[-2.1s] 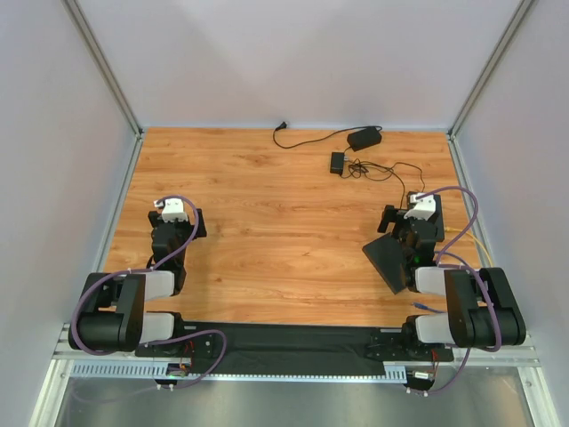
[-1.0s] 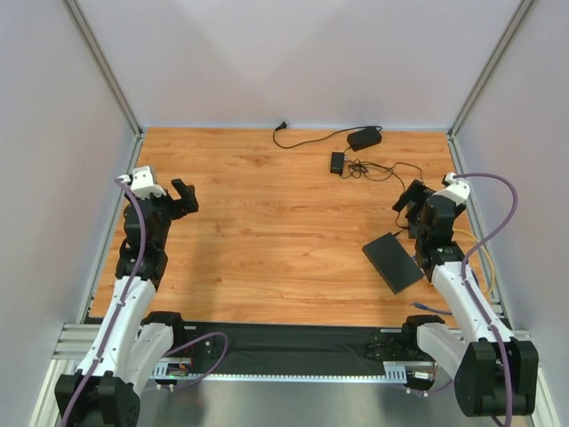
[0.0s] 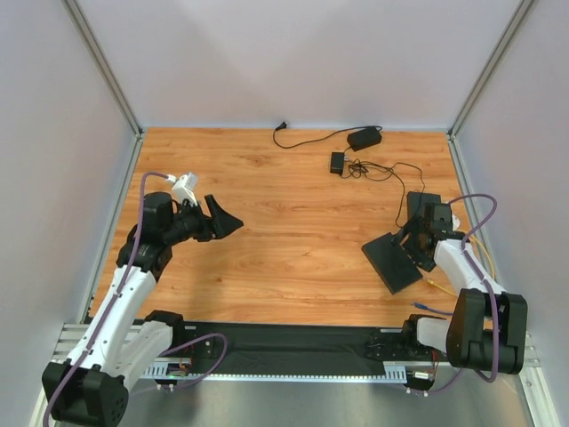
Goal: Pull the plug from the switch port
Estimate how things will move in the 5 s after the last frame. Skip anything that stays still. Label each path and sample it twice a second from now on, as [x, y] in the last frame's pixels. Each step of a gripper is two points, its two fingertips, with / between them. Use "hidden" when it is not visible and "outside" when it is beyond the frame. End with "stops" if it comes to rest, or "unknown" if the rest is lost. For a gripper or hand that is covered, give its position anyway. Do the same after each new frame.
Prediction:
black network switch: [392, 263] [366, 259] [355, 258] stops
blue ethernet cable: [452, 284] [436, 287] [427, 287] [427, 287] [427, 287] [427, 287] [427, 287] [427, 287] [427, 287] [428, 282] [431, 261]
robot's left gripper: [225, 224]/[242, 222] [245, 237]/[259, 238] [301, 240]/[314, 244] [340, 243]/[344, 245] [347, 253]/[348, 254] [347, 255]/[348, 255] [348, 255]/[348, 255] [348, 256]/[348, 256] [347, 256]/[347, 256] [349, 257]/[349, 257] [344, 257]/[346, 257]
robot's right gripper: [395, 245]/[415, 262] [368, 250]/[386, 264] [369, 237]/[386, 253] [383, 239]/[396, 255] [377, 245]/[385, 258] [378, 252]/[383, 261] [376, 256]/[379, 262] [376, 257]/[378, 260] [376, 257]/[377, 259] [387, 257]/[388, 259] [398, 250]/[398, 251]

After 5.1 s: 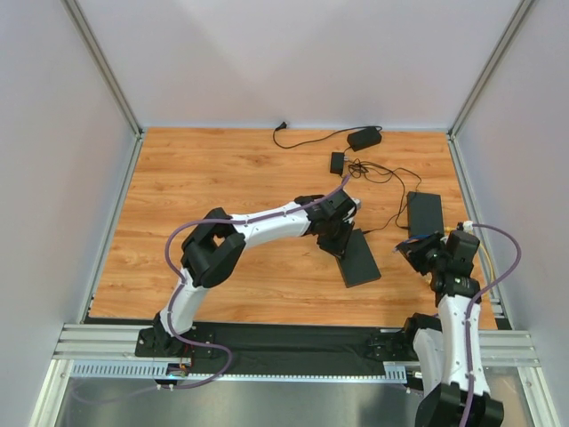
blue ethernet cable: [431, 258] [407, 223] [366, 194] [369, 179] [335, 180] [244, 185] [234, 206] [229, 218] [225, 222] stops
robot's left gripper: [340, 256]/[344, 257] [308, 208]/[322, 214] [232, 215]/[251, 219] [222, 226]/[241, 230] [202, 223]/[219, 224] [151, 228]/[166, 225] [155, 230]/[171, 228] [178, 224]/[194, 223] [276, 227]/[288, 230] [344, 244]/[351, 247] [354, 251]/[359, 253]
robot's right gripper: [399, 247]/[400, 248] [373, 222]/[374, 223] [304, 210]/[305, 209] [336, 207]/[337, 207] [280, 211]/[281, 210] [224, 237]/[225, 236] [204, 266]/[213, 260] [246, 247]/[259, 242] [345, 232]/[355, 235] [381, 235]/[387, 240] [375, 234]/[379, 240]

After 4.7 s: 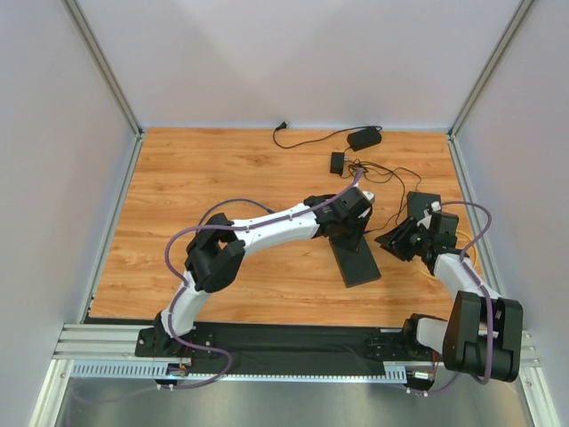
robot's right gripper: [377, 239]/[381, 244] [373, 232]/[377, 237] [368, 233]/[370, 237] [365, 229]/[367, 233] [365, 229]/[365, 229] [365, 228]/[365, 228] [366, 228]/[366, 228] [368, 228]/[368, 228] [377, 229]/[377, 229] [375, 227]/[375, 227] [371, 221]/[371, 221]

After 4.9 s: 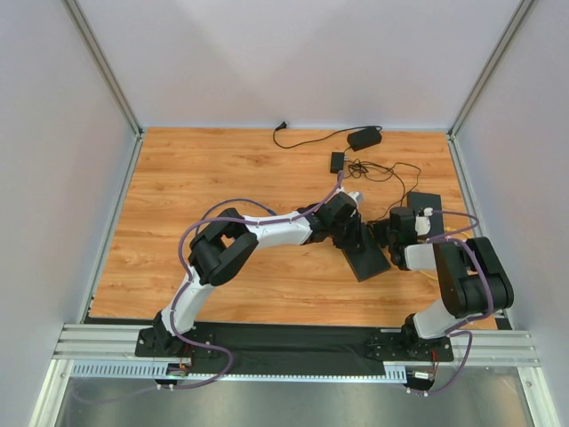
black network switch: [364, 253] [364, 253] [338, 261] stops
thin black power cord: [390, 182] [390, 173] [382, 160] [337, 143] [291, 166] [286, 173] stops
robot's left gripper: [361, 253]/[362, 253] [361, 252]/[362, 252] [330, 256]/[347, 261] [304, 223]/[324, 229] [221, 225]/[240, 227] [217, 243]/[236, 245] [213, 258]/[233, 259] [236, 269]/[255, 270] [290, 281]/[308, 281] [309, 267]/[322, 265] [311, 255]/[323, 252]
robot's right gripper: [372, 223]/[372, 223] [377, 199]/[377, 199] [373, 177]/[373, 177] [311, 171]/[311, 171] [234, 192]/[234, 192] [242, 214]/[244, 214] [256, 220]/[271, 221] [327, 233]/[347, 236] [363, 246]/[381, 254] [358, 252]/[372, 258] [349, 266]/[359, 271]

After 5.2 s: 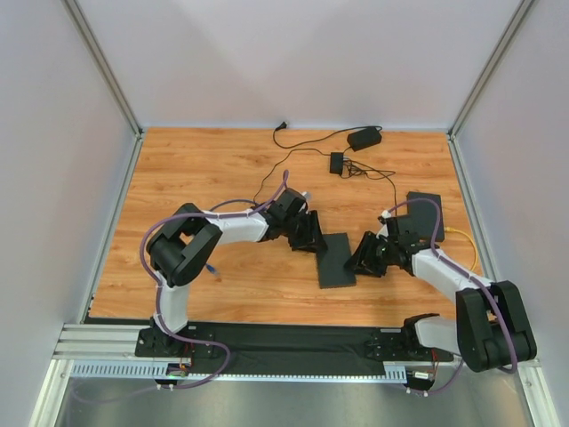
black network switch: [335, 261] [323, 256] [323, 256] [323, 257] [316, 257] [296, 251] [267, 243] stops
robot's left gripper: [315, 250]/[327, 247] [289, 223]/[305, 220] [270, 270]/[286, 266] [295, 272]/[306, 265] [299, 275]/[309, 267] [273, 266]/[284, 258] [242, 239]/[257, 234] [237, 229]/[255, 224] [249, 243]/[266, 242] [259, 251]/[274, 253] [267, 253]/[281, 254]
robot's right gripper: [345, 266]/[353, 271] [319, 261]/[328, 265] [339, 228]/[357, 232] [336, 236]/[349, 239] [334, 242]/[343, 244] [310, 238]/[318, 239] [283, 252]/[291, 254] [298, 240]/[316, 244] [384, 208]/[401, 219] [419, 197]/[433, 214] [428, 196]/[441, 213]

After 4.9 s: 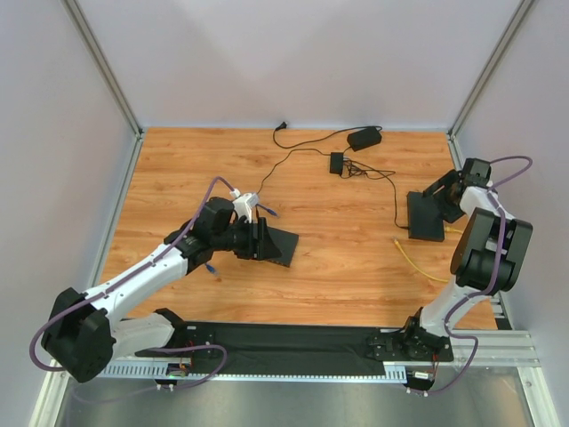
black network switch: [425, 216] [424, 216] [416, 217] [380, 223] [357, 230] stops
yellow ethernet cable: [443, 259] [442, 259] [437, 261] [412, 269] [389, 276] stops
thin black power cord: [375, 181] [375, 181] [372, 181] [360, 184] [354, 187] stops
robot's left gripper: [267, 253]/[281, 254] [268, 252]/[282, 254] [268, 253]/[282, 254] [280, 246]/[293, 248] [316, 236]/[325, 237] [352, 231]/[360, 232] [354, 234]/[358, 234] stops
robot's right gripper: [427, 197]/[440, 214] [429, 197]/[444, 212] [423, 201]/[437, 214] [383, 209]/[397, 220] [364, 210]/[377, 223] [387, 233]/[396, 245] [380, 237]/[384, 246] [380, 239]/[383, 246] [378, 236]/[380, 243] stops

